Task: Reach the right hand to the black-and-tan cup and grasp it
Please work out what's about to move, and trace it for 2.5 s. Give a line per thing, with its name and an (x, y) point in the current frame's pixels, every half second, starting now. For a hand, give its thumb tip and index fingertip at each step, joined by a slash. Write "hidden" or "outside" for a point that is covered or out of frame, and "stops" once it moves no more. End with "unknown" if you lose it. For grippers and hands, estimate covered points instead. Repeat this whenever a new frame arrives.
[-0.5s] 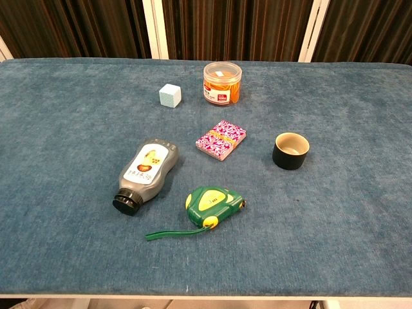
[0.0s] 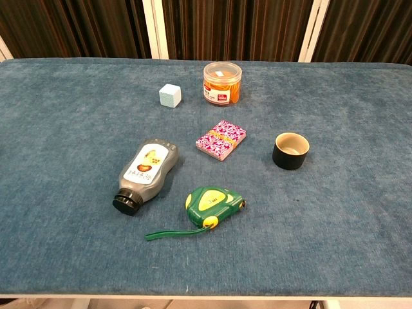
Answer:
black-and-tan cup: (290, 151) (290, 151) (290, 151) (290, 151) (287, 147) (283, 142)
right robot hand: outside outside (356, 172)/(324, 100) (299, 164)/(277, 117) (285, 158)/(270, 129) (278, 153)/(266, 132)

